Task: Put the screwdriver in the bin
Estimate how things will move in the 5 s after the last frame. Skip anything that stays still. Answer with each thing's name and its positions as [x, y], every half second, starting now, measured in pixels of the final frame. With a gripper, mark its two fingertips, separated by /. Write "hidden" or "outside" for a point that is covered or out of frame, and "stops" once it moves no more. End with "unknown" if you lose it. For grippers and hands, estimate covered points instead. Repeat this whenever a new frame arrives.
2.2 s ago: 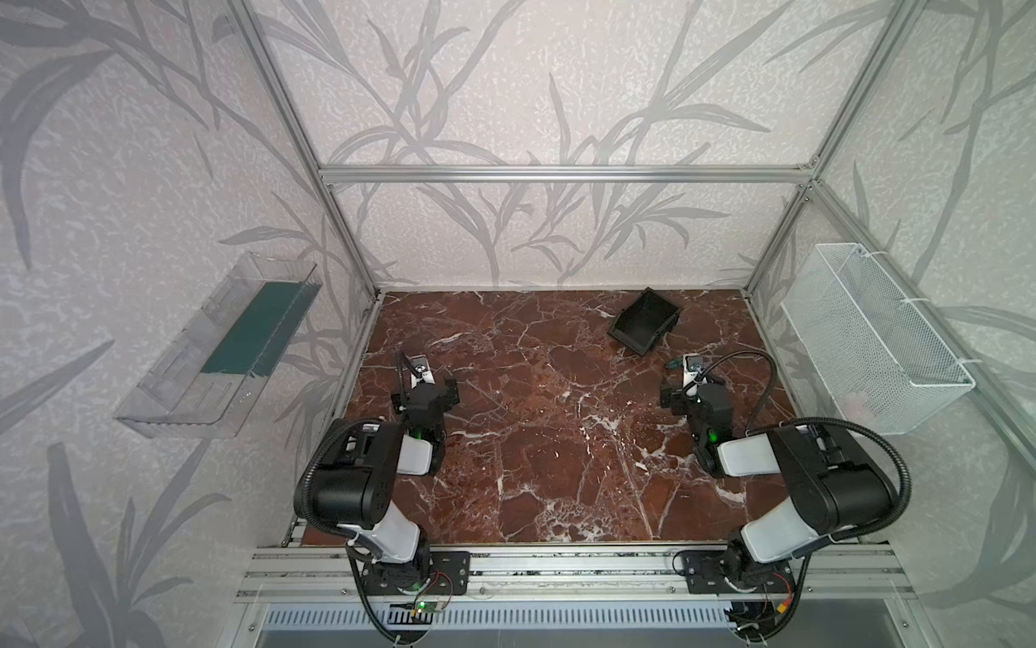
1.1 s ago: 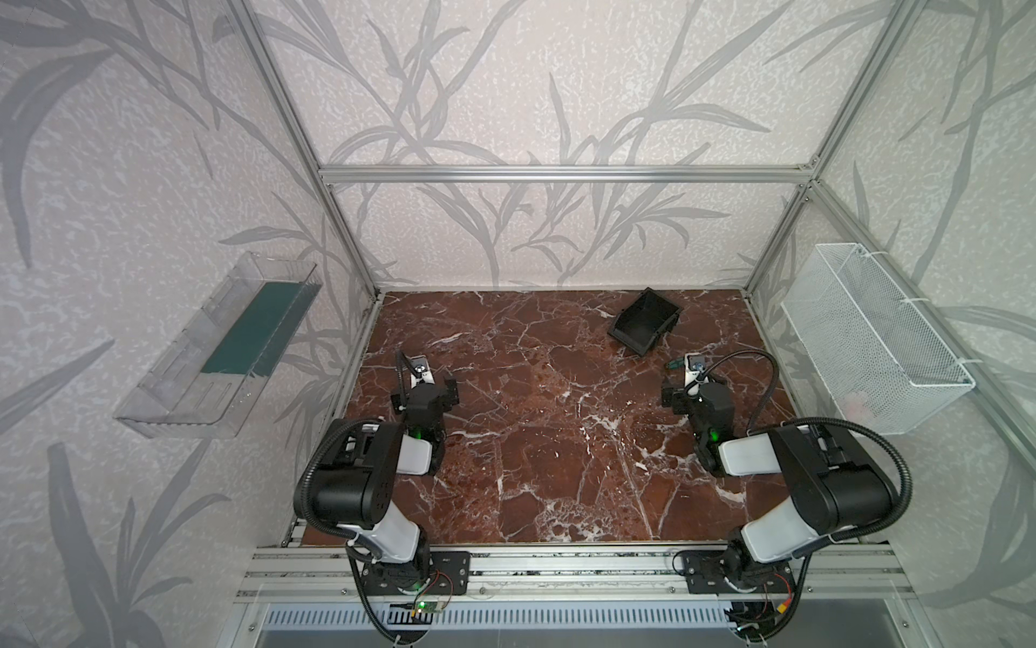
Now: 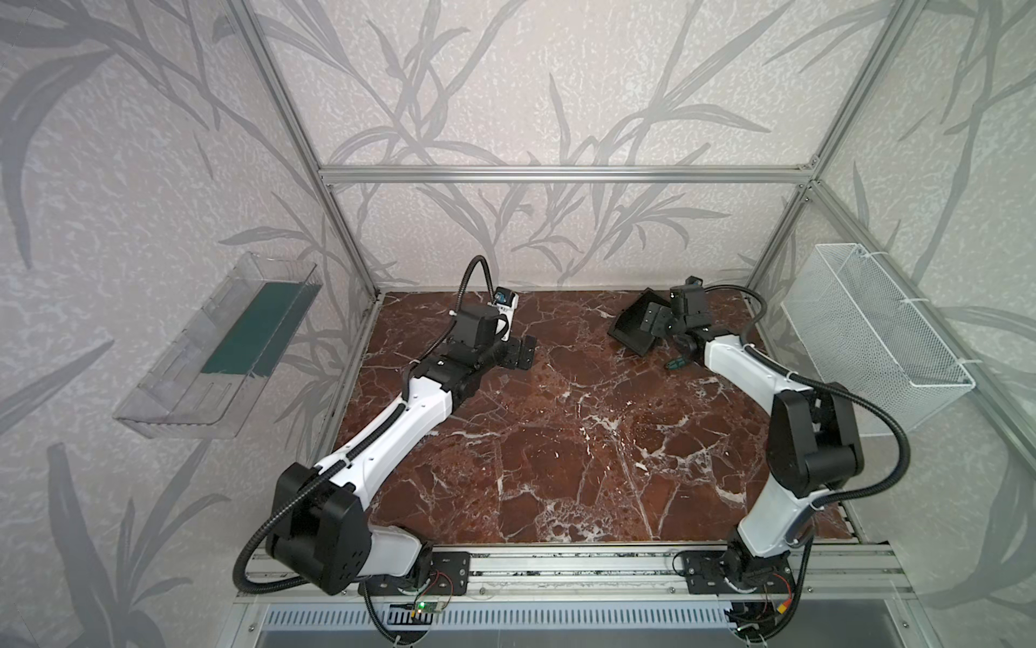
black plastic bin: [644, 321] [643, 321] [629, 326] [578, 356] [554, 373] stops
left gripper: [508, 337]/[534, 347] [516, 347]/[541, 356] [523, 348]/[547, 356] [516, 349]/[537, 359] [505, 352]/[522, 368] [502, 353]/[517, 374] [515, 358]/[530, 379] [546, 366]/[562, 386] [554, 369]/[570, 387] [553, 369]/[569, 387] [539, 363]/[554, 383]
right gripper: [643, 329]/[654, 308] [649, 329]/[657, 316] [641, 331]/[647, 327] [590, 354]/[597, 352] [565, 370]/[572, 366] [560, 368]/[568, 363] [596, 350]/[612, 337] [650, 352]/[662, 335] [666, 361]/[674, 346] [671, 366]/[673, 354] [654, 362]/[652, 353]

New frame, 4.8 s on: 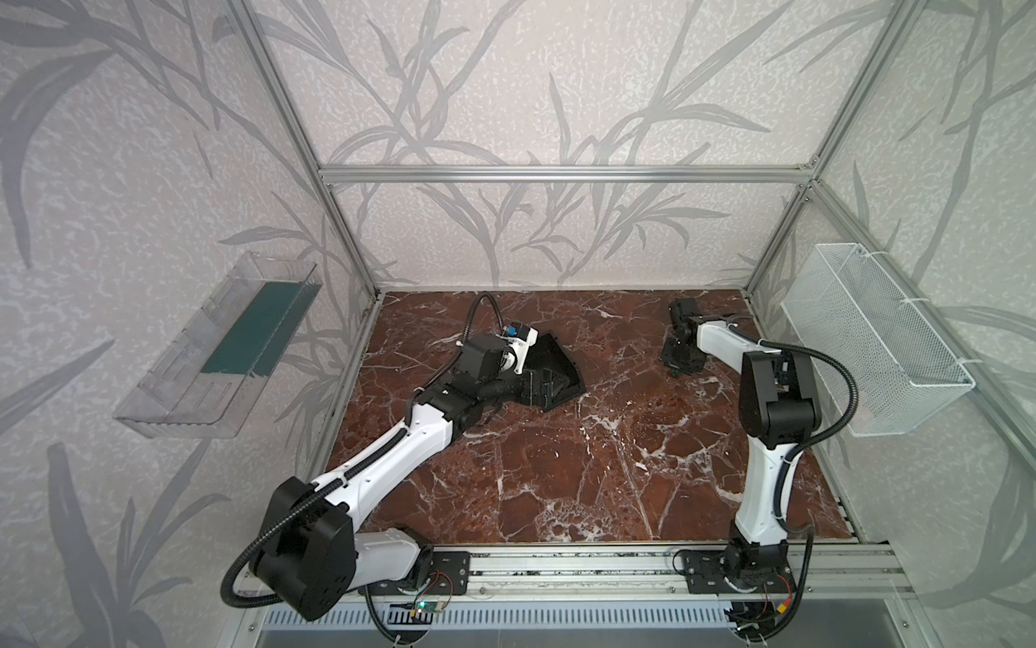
green-handled screwdriver: [681, 361] [623, 350] [586, 369] [554, 384] stops
left gripper: [552, 369]/[568, 387] [513, 352]/[524, 374] [505, 347]/[515, 371] [499, 343]/[508, 368] [499, 343]/[508, 368] [499, 343]/[508, 368] [499, 343]/[508, 368] [499, 343]/[508, 368] [426, 371]/[469, 368] [368, 400]/[438, 375] [380, 399]/[444, 377]
right gripper: [672, 366]/[670, 356] [618, 355]/[617, 345] [582, 374]/[581, 364] [550, 389]/[549, 379] [544, 384]/[550, 382] [541, 377]/[557, 381] [544, 370]/[556, 363] [547, 363]/[555, 345] [598, 372]/[629, 355] [650, 379]/[708, 367] [673, 381]/[731, 380]

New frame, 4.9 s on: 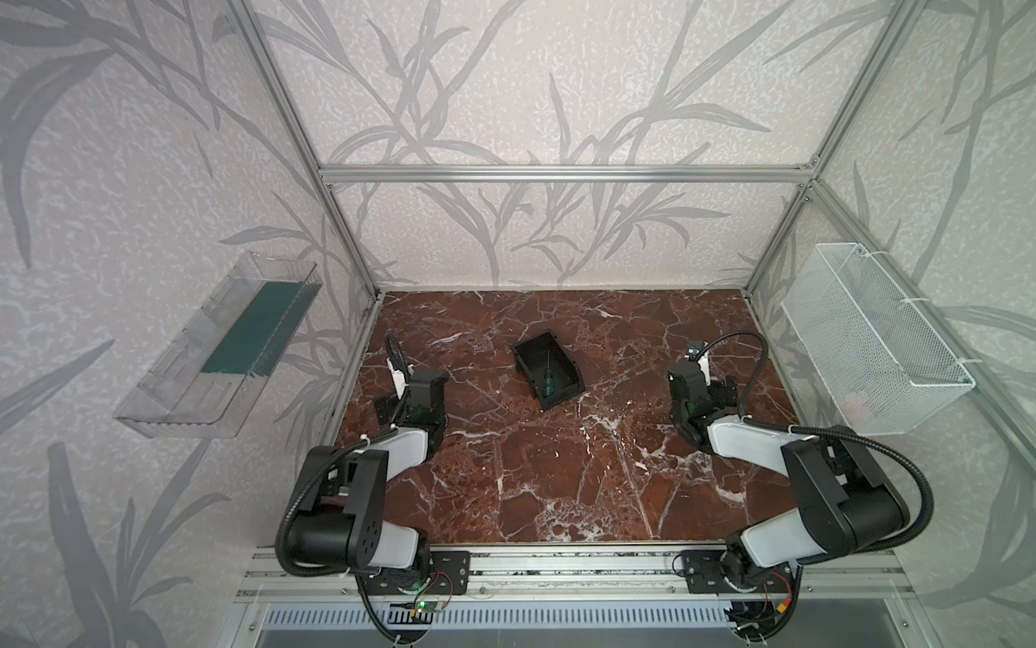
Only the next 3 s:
right gripper: [673, 381]/[732, 379] [670, 381]/[730, 382] [661, 386]/[722, 384] [652, 392]/[714, 386] [661, 391]/[719, 386] [667, 387]/[724, 383] [670, 384]/[727, 381]

